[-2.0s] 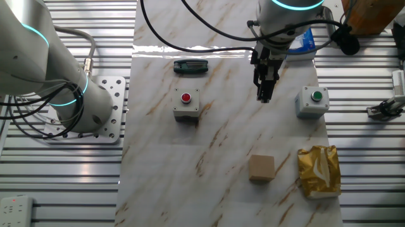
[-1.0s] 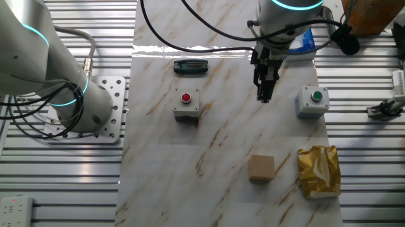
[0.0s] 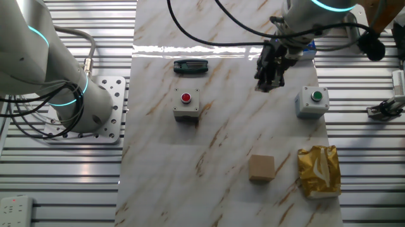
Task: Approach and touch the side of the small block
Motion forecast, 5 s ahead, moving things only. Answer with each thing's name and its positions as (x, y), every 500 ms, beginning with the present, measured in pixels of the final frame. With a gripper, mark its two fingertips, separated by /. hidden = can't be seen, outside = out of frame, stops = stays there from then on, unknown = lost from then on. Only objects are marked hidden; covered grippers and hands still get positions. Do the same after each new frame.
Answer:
gripper: (257, 77)/(258, 89) (257, 84)/(257, 84) (257, 95)/(257, 95) (257, 109)/(257, 109) (258, 127)/(258, 127) (265, 140)/(265, 140) (265, 146)/(265, 146) stops

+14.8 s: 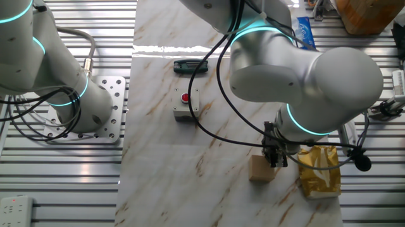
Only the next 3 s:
gripper: (265, 153)/(265, 153) (266, 150)/(266, 150) (265, 145)/(265, 145) (263, 134)/(263, 134) (259, 119)/(259, 119) stops

